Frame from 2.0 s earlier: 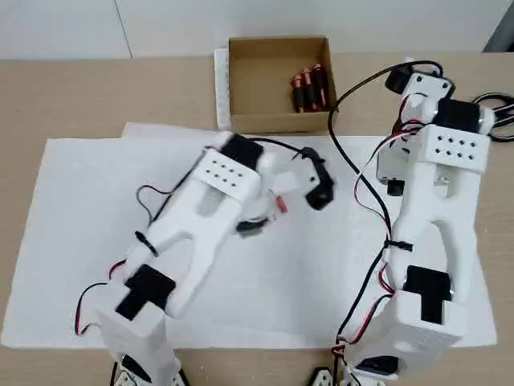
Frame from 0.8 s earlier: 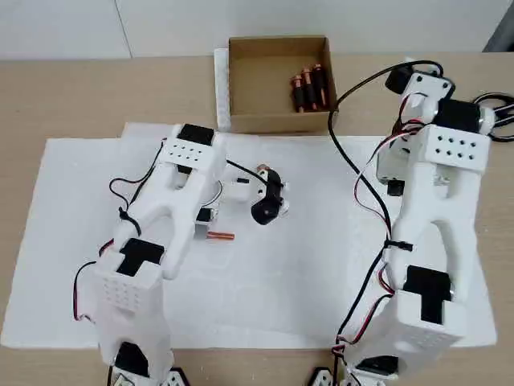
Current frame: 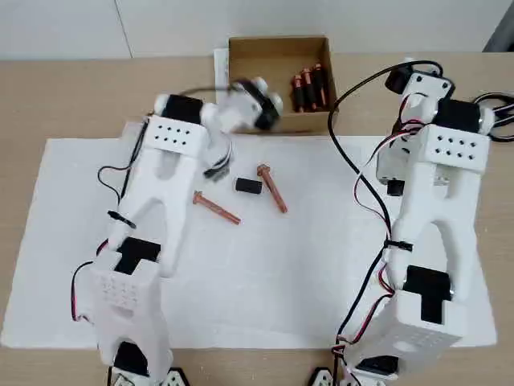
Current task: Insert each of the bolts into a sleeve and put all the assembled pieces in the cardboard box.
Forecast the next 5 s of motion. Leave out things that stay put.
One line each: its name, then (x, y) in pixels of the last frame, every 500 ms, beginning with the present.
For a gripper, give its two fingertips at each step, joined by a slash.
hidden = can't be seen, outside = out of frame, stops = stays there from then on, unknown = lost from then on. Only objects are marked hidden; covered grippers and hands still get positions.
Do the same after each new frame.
copper bolt: (216, 207) (216, 207) (216, 207) (216, 207) (216, 207) (216, 208) (213, 213) (213, 207) (213, 180) (200, 162) (193, 153)
black sleeve: (396, 185) (396, 185) (396, 185) (396, 185) (396, 185) (396, 185) (396, 185) (396, 185) (389, 178) (371, 161) (360, 150)
left gripper: (190, 165)/(207, 177) (206, 205)/(222, 201) (209, 216)/(232, 205) (194, 216)/(219, 201) (195, 217)/(220, 201) (197, 216)/(219, 202) (198, 215)/(212, 206) (203, 198)/(212, 195) (208, 166)/(217, 165) (197, 149)/(206, 150) (192, 139)/(201, 141)
right gripper: (387, 179)/(405, 181) (387, 179)/(405, 181) (387, 179)/(405, 181) (387, 179)/(405, 181) (387, 179)/(405, 181) (387, 179)/(405, 181) (387, 179)/(405, 181) (387, 179)/(405, 181) (379, 174)/(398, 175) (360, 161)/(380, 161) (341, 162)/(361, 160)

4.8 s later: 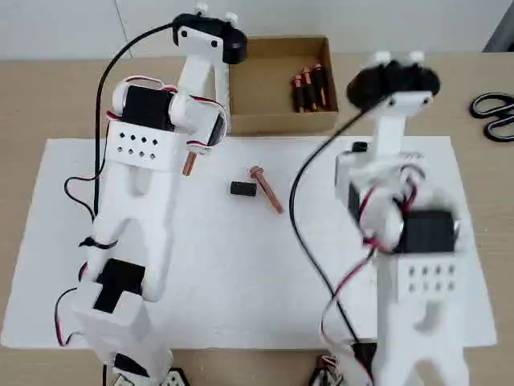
copper bolt: (193, 152) (194, 154) (195, 133) (195, 106) (195, 105) (215, 135) (247, 148) (254, 152) (262, 156) (271, 165) (273, 171)
black sleeve: (360, 150) hidden (303, 200) (290, 209) (282, 215) (281, 216) (281, 216) (278, 217) (273, 220) (273, 220) hidden
left gripper: (191, 138)/(200, 141) (193, 140)/(202, 142) (191, 121)/(201, 122) (188, 104)/(204, 105) (187, 109)/(207, 109) (207, 138)/(226, 137) (238, 151)/(257, 149) (246, 154)/(265, 153) (253, 157)/(272, 157) (262, 166)/(282, 168) (264, 171)/(283, 174)
right gripper: (349, 154)/(369, 153) (328, 174)/(349, 171) (289, 195)/(312, 191) (276, 204)/(298, 199) (268, 211)/(290, 204) (267, 211)/(289, 205) (267, 211)/(289, 205) (264, 214)/(286, 207) (259, 217)/(282, 210) (259, 218)/(281, 211) (257, 221)/(279, 213)

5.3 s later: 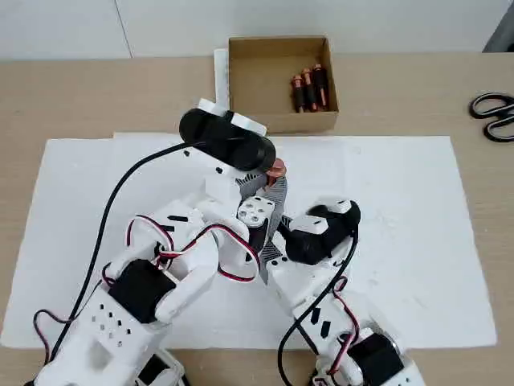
copper bolt: (274, 174) (271, 176) (269, 187) (271, 195) (271, 200) (270, 207) (269, 217) (269, 218) (308, 190) (328, 51) hidden
black sleeve: hidden hidden hidden hidden hidden hidden (268, 226) (268, 227) (306, 199) (326, 61) hidden
left gripper: (265, 175)/(284, 177) (262, 177)/(280, 179) (261, 187)/(279, 190) (263, 193)/(281, 197) (263, 198)/(281, 203) (261, 202)/(282, 211) (239, 192)/(277, 213) (162, 158)/(211, 162) (16, 190)/(37, 175) (50, 227)/(76, 227) (51, 228)/(77, 228)
right gripper: (255, 223)/(278, 215) (255, 223)/(278, 215) (254, 222)/(277, 214) (254, 221)/(277, 214) (254, 221)/(277, 213) (254, 220)/(277, 213) (254, 221)/(277, 214) (254, 221)/(278, 215) (292, 189)/(317, 185) (315, 54)/(337, 51) (281, 56)/(299, 54)

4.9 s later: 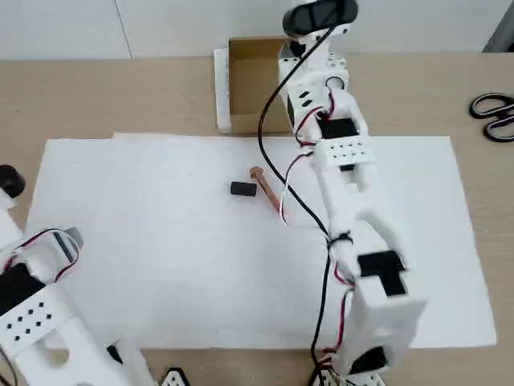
right gripper: (284, 50)/(302, 48) (272, 80)/(288, 78) (267, 87)/(284, 84) (259, 83)/(282, 79) (246, 104)/(273, 98) (232, 150)/(256, 139) (226, 178)/(244, 162) (229, 196)/(241, 177) (236, 196)/(246, 177) (234, 190)/(243, 173) (232, 184)/(240, 170)

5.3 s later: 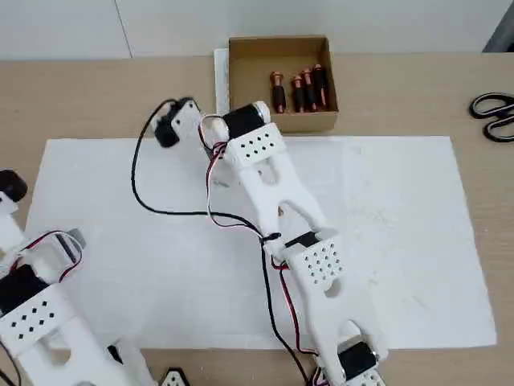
black sleeve: hidden hidden (326, 165) (343, 197) (328, 204) (317, 199) (318, 197) (323, 194) (346, 182) (376, 179) (406, 175)
left gripper: (53, 228)/(79, 229) (71, 227)/(105, 229) (87, 223)/(127, 225) (87, 221)/(128, 223) (86, 220)/(127, 221) (86, 220)/(127, 221) (86, 220)/(127, 221) (86, 220)/(127, 221) (95, 217)/(135, 217) (141, 200)/(178, 199) (186, 183)/(221, 180)
right gripper: (230, 181)/(239, 167) (264, 151)/(278, 144) (317, 162)/(334, 160) (334, 193)/(351, 193) (319, 200)/(336, 200) (309, 195)/(325, 195) (310, 193)/(326, 193) (315, 190)/(331, 190) (338, 177)/(355, 179) (368, 173)/(385, 176) (398, 169)/(416, 173)

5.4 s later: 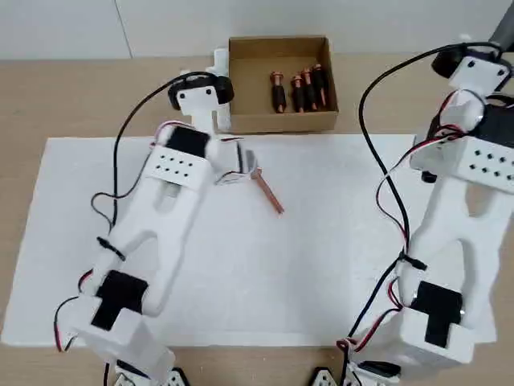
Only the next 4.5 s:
copper bolt: (266, 190) (266, 190) (266, 190) (264, 191) (256, 197) (235, 199) (214, 201) (197, 208) (191, 217) (191, 218)
black sleeve: (430, 173) (430, 174) (415, 179) (415, 179) (415, 179) hidden hidden hidden hidden hidden
left gripper: (222, 170)/(255, 165) (239, 183)/(267, 169) (246, 190)/(275, 177) (246, 190)/(263, 181) (246, 189)/(255, 184) (229, 188)/(238, 187) (212, 188)/(221, 190) (198, 194)/(207, 198) (192, 205)/(201, 209) (192, 206)/(202, 210)
right gripper: (422, 166)/(440, 170) (422, 167)/(440, 171) (407, 174)/(425, 177) (407, 174)/(425, 177) (407, 174)/(425, 177) (397, 165)/(416, 168) (387, 156)/(406, 158) (381, 151)/(400, 152) stops

